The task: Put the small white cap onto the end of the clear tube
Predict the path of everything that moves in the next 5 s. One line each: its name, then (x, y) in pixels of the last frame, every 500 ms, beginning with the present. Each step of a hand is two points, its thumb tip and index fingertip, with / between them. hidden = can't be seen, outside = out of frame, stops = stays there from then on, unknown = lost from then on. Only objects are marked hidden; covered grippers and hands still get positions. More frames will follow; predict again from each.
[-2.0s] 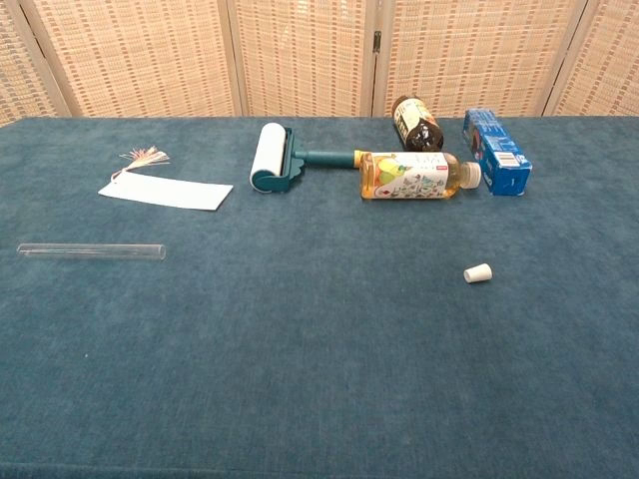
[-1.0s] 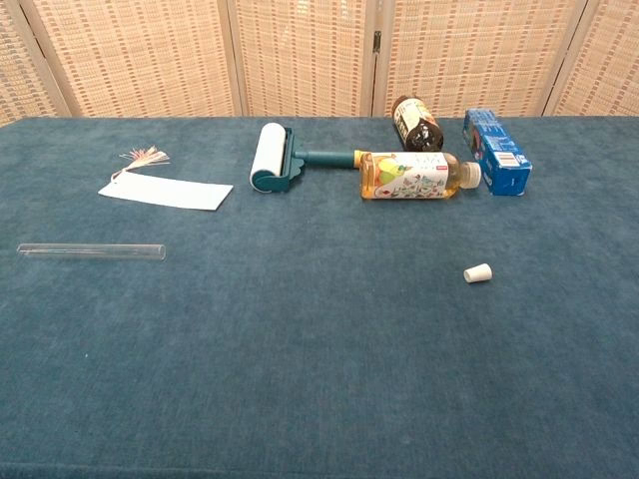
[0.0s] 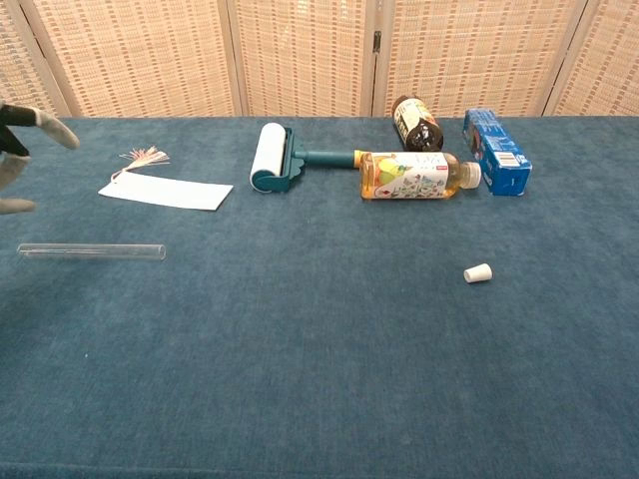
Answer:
clear test tube: (92, 251) (92, 251) (92, 251) (92, 251) (92, 251) (93, 249) (95, 225) (98, 212) (96, 223) (96, 231) (95, 233)
small white cap: (478, 273) (478, 273) (478, 273) (478, 273) (478, 273) (478, 273) (478, 273) (478, 273) (478, 273) (478, 273) (465, 276)
left robot hand: (33, 206)/(76, 145) (86, 231)/(109, 196) (107, 249)/(119, 226) (107, 255)/(115, 237) (109, 256)/(114, 244) (108, 256)/(114, 246) (105, 231)/(111, 218) (106, 218)/(113, 205) (104, 229)/(111, 214) (103, 238)/(111, 222) (101, 240)/(110, 225)
right robot hand: outside outside outside outside outside outside outside (637, 200)/(608, 161) (595, 251)/(541, 226) (560, 280)/(500, 264) (532, 285)/(475, 270)

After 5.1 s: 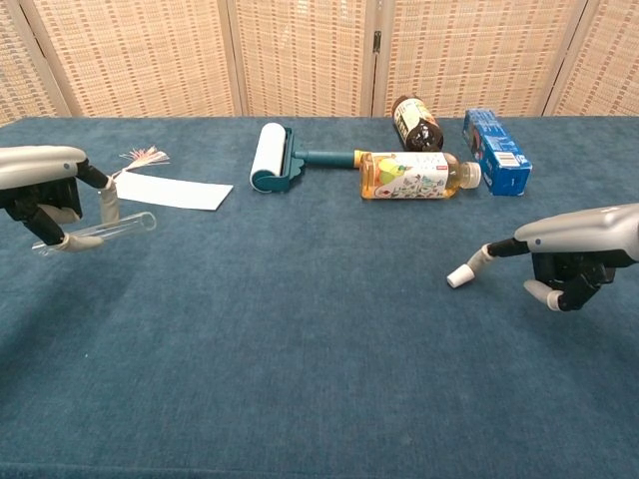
clear test tube: (95, 234) (93, 237) (91, 232) (93, 233) (88, 237) (87, 240) (86, 242) (84, 244) (82, 245) (95, 220) (156, 180)
small white cap: (460, 276) (450, 278) (447, 279) (447, 279) (447, 279) (447, 279) (447, 279) (447, 280) (446, 280) (446, 213) (399, 85)
left robot hand: (101, 241)/(110, 226) (100, 243)/(109, 229) (98, 237)/(106, 223) (99, 238)/(108, 223) (95, 243)/(104, 229) (94, 246)/(102, 232) (92, 249)/(100, 234) (90, 250)/(98, 236) (88, 251)/(96, 237) (99, 225)/(106, 211) (159, 183)/(165, 169)
right robot hand: (526, 284)/(469, 269) (517, 281)/(457, 267) (530, 250)/(465, 228) (551, 245)/(476, 146) (503, 261)/(472, 230) (471, 281)/(444, 253) (462, 286)/(440, 262) (456, 284)/(440, 267) (453, 284)/(441, 269) (453, 215)/(442, 200) (413, 86)/(400, 69)

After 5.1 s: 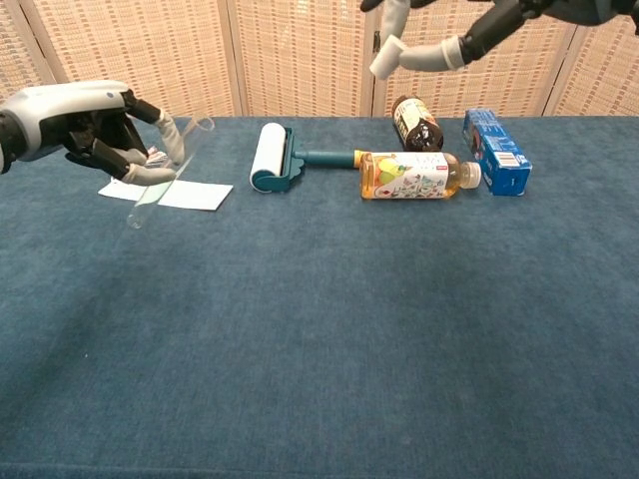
clear test tube: (171, 172) (212, 156) (226, 148) (239, 143) (247, 144) (249, 149) (251, 155) (253, 160) (254, 161) (243, 162) (194, 177)
small white cap: (387, 58) (343, 44) (318, 55) (302, 56) (298, 59) (297, 60) (293, 65) (293, 73) (295, 79) (293, 93) (255, 139)
left robot hand: (173, 175)/(179, 160) (217, 158)/(220, 144) (230, 149)/(232, 137) (243, 145)/(243, 133) (251, 144)/(251, 133) (254, 149)/(255, 138) (256, 153)/(256, 142) (259, 156)/(259, 144) (260, 156)/(260, 144) (250, 160)/(251, 148) (204, 179)/(209, 165)
right robot hand: (402, 58)/(389, 41) (355, 44)/(344, 26) (328, 56)/(319, 37) (312, 58)/(304, 38) (307, 61)/(299, 40) (306, 61)/(298, 42) (303, 66)/(295, 46) (302, 76)/(294, 54) (301, 86)/(295, 61) (308, 101)/(282, 56) (359, 73)/(319, 13)

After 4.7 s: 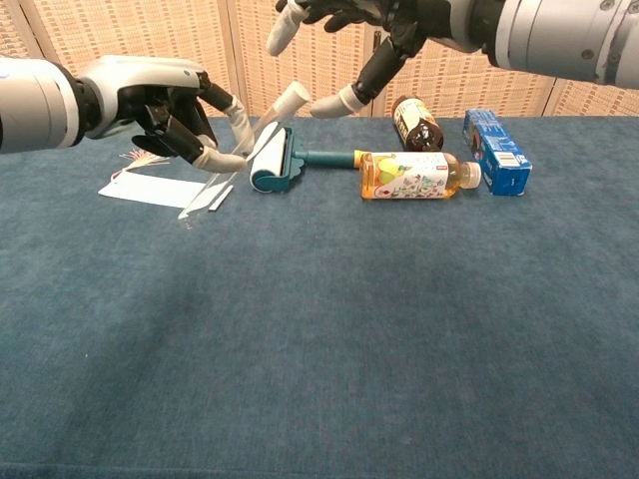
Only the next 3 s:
clear test tube: (236, 163) (180, 188) (182, 219) (189, 235) (192, 241) stops
small white cap: (291, 101) (245, 164) (251, 227) (259, 252) stops
left robot hand: (244, 163)/(246, 150) (191, 192)/(198, 178) (195, 228)/(202, 216) (203, 243)/(211, 233) (187, 222)/(208, 195) outside outside
right robot hand: (313, 110)/(273, 51) (392, 59)/(353, 0) (479, 51)/(448, 0) (502, 51)/(472, 0) (550, 49)/(527, 0) outside outside

